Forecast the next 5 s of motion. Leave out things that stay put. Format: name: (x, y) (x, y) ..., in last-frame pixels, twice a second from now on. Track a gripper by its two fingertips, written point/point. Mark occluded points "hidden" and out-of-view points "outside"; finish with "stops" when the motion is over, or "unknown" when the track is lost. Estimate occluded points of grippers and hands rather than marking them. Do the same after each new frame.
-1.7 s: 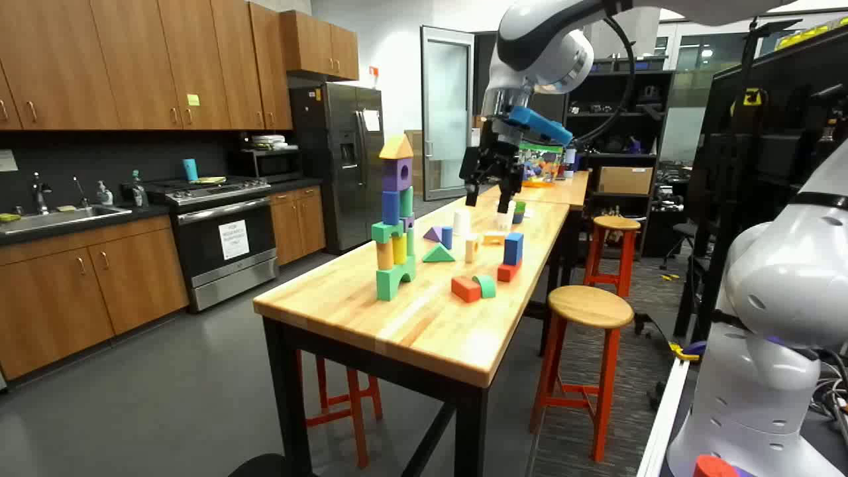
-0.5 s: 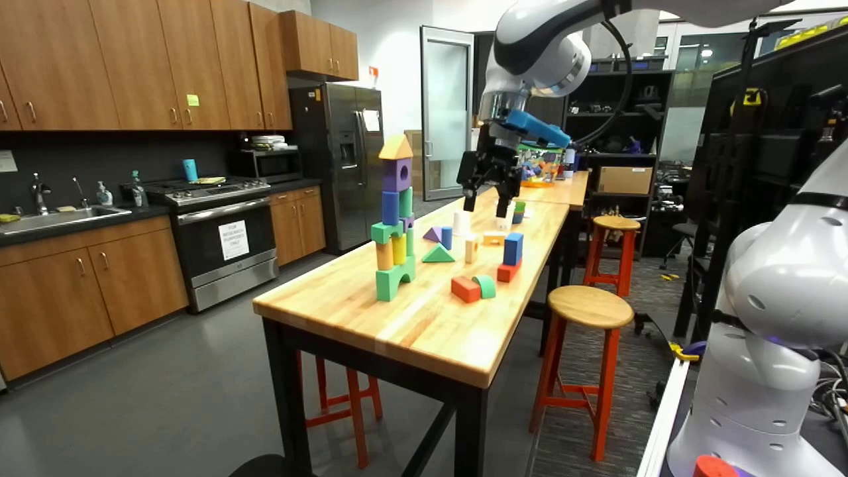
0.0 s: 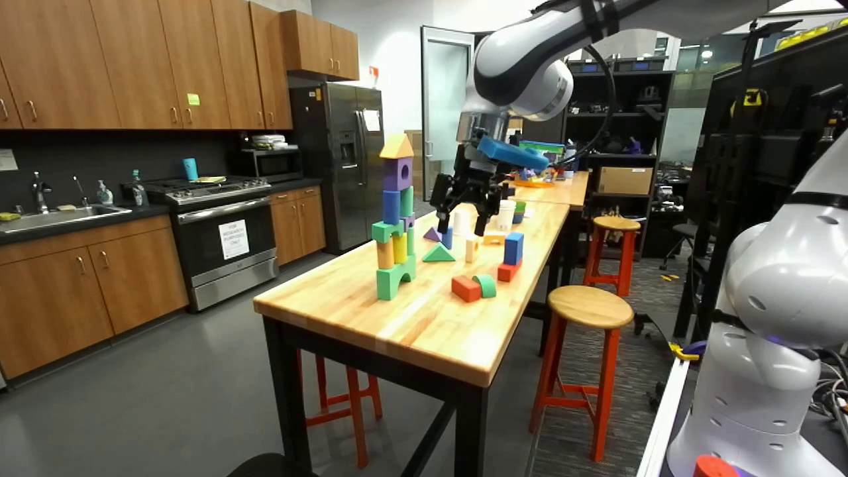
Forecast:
gripper: (476, 238)/(442, 236) (484, 217)/(452, 215) (485, 213)/(453, 210) (497, 212)/(468, 217) (502, 203)/(485, 214) (497, 202)/(484, 214) (494, 210)/(483, 222) (477, 192)/(467, 205) (472, 192)/(463, 205) (460, 197)/(448, 211) (460, 199)/(448, 213)

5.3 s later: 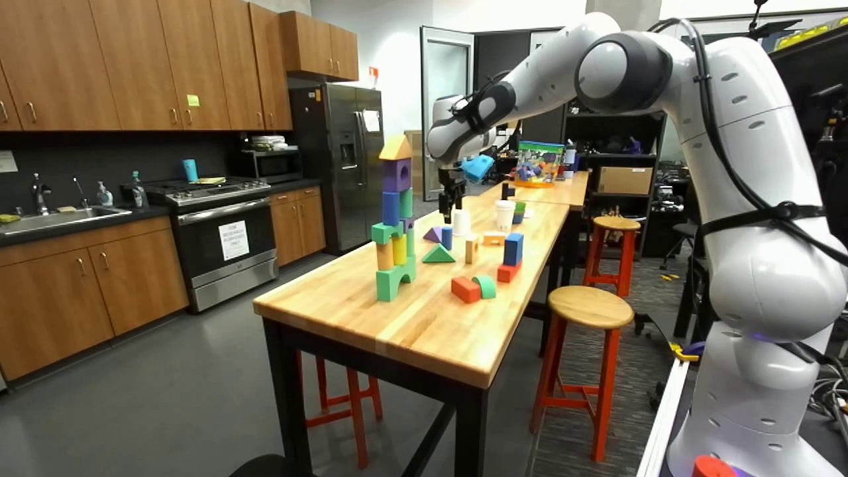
gripper: (459, 210)/(449, 223) (466, 220)/(458, 232) (455, 213)/(446, 225) (453, 216)/(439, 227) stops

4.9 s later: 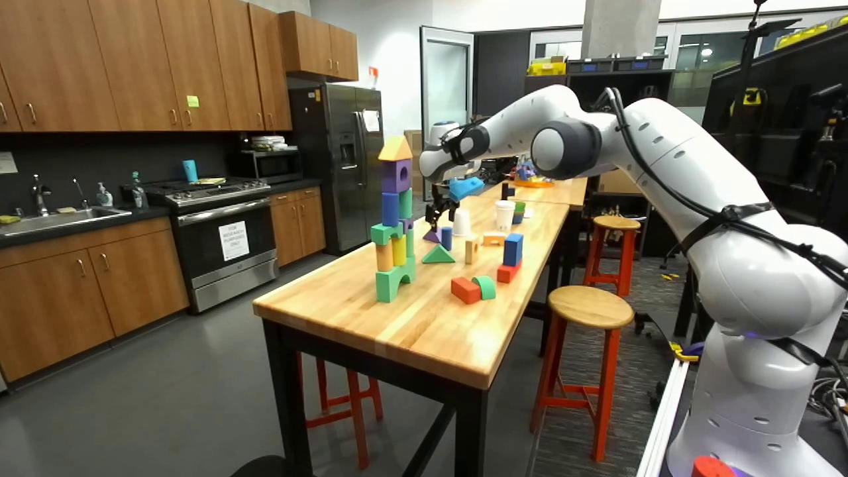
blue cylinder block: (447, 237) (447, 238) (447, 238) (448, 235) (453, 224) (457, 213) (464, 203) (475, 195) (484, 190) (489, 196) (502, 203)
gripper: (451, 220)/(435, 230) (453, 224)/(438, 234) (455, 223)/(439, 233) (450, 231)/(442, 236) (449, 231)/(442, 236) (450, 222)/(444, 226) (466, 191)/(461, 195) (475, 183)/(471, 187) (485, 184)/(482, 188) (487, 188)/(483, 191) (500, 198)/(497, 201)

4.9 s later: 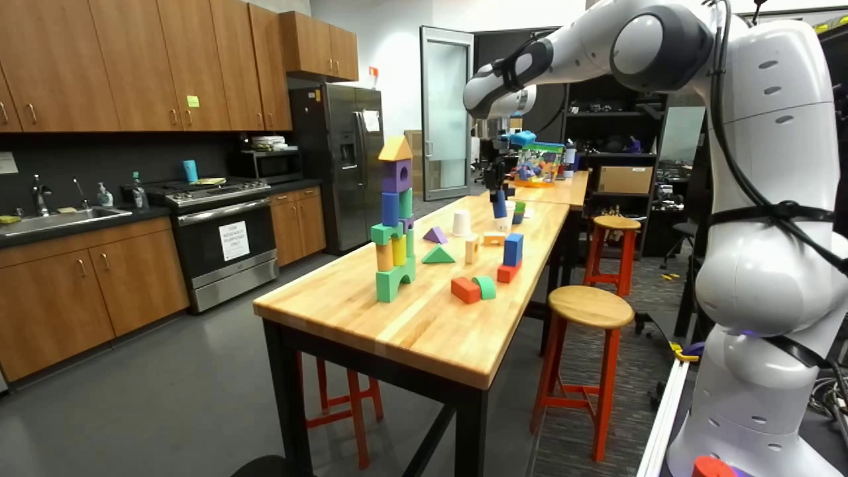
blue cylinder block: (498, 204) (525, 200) (545, 204) (531, 208) (523, 213) (522, 218) (520, 219) (515, 218) stops
gripper: (498, 199)/(495, 202) (525, 195)/(522, 199) (541, 199)/(540, 202) (534, 203)/(533, 206) (519, 209)/(518, 213) (520, 211)/(519, 214) (518, 216)/(515, 219) (512, 212)/(510, 214) stops

